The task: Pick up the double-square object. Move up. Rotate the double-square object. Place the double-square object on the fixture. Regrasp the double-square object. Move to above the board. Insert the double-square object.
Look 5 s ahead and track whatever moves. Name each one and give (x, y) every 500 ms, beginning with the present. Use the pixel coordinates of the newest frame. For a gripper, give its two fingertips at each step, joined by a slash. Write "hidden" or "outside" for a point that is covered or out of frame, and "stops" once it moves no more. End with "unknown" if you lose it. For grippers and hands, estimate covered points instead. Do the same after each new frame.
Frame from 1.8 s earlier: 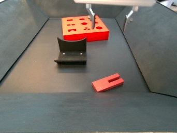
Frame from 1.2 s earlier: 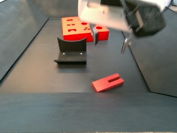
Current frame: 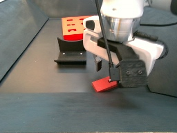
red double-square slotted block: (108, 83) (108, 83) (108, 82) (108, 82) (108, 80) (108, 76) (108, 62) (107, 48) (107, 46) (107, 45) (106, 43)
gripper: (100, 71)/(121, 82) (104, 75)/(124, 87) (109, 77)/(121, 85) (110, 77)/(119, 83) (108, 76)/(117, 81) (109, 70)/(118, 75) (108, 59)/(118, 64) (108, 42)/(117, 46) (110, 41)/(116, 47) (111, 41)/(114, 47) (113, 41)/(113, 47)

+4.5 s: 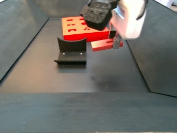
red double-square slotted block: (107, 45) (106, 43) (107, 42) (108, 41) (110, 41) (112, 42) (112, 47) (111, 54) (109, 59) stops
gripper: (111, 41)/(114, 47) (113, 41)/(113, 47) (115, 42)/(111, 46) (116, 42)/(109, 46) (117, 43)/(108, 45) (118, 44)/(108, 44) (117, 49)/(107, 49) (116, 58)/(106, 58) (118, 63)/(101, 63) (120, 57)/(100, 57) (123, 46)/(101, 46)

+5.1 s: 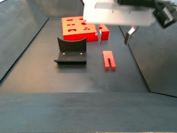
gripper: (124, 43)/(101, 43) (122, 43)/(103, 47) (119, 41)/(105, 49) (116, 40)/(109, 51) (113, 39)/(113, 51) (109, 39)/(118, 51) (106, 40)/(121, 51) (103, 41)/(123, 49) (102, 43)/(125, 47) (101, 44)/(124, 45) (101, 51)/(123, 51)

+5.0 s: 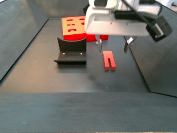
red double-square slotted block: (109, 60) (109, 60) (110, 59) (111, 52) (112, 44) (114, 32) (116, 21) (105, 29) (93, 36) (84, 32) (78, 22)
gripper: (101, 51)/(123, 51) (100, 59)/(121, 60) (103, 64)/(116, 65) (105, 58)/(115, 59) (106, 49)/(116, 50) (108, 37)/(119, 38) (111, 23)/(122, 24) (100, 34)/(111, 34) (88, 41)/(98, 42) (77, 44)/(87, 44) (65, 26)/(76, 26)

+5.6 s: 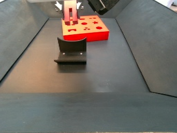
red double-square slotted block: (71, 11) (71, 24) hidden (72, 47) stops
gripper: (65, 17)/(77, 17) (67, 27)/(77, 27) (68, 42)/(77, 42) (67, 53)/(76, 53) (60, 50)/(80, 50) (57, 36)/(79, 37) (56, 20)/(79, 20) (58, 4)/(81, 3) (58, 5)/(81, 3) stops

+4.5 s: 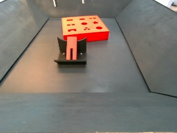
red double-square slotted block: (72, 48) (72, 48) (72, 48) (72, 48) (72, 48) (72, 48) (72, 48) (71, 45) (68, 34) (65, 16) (71, 4)
gripper: (58, 6)/(81, 4) (58, 5)/(82, 3) (58, 4)/(83, 2) (58, 7)/(83, 5) (62, 25)/(84, 23) (63, 39)/(84, 37) (63, 45)/(83, 44) (68, 45)/(77, 44) (64, 32)/(74, 31) (59, 11)/(71, 11) outside

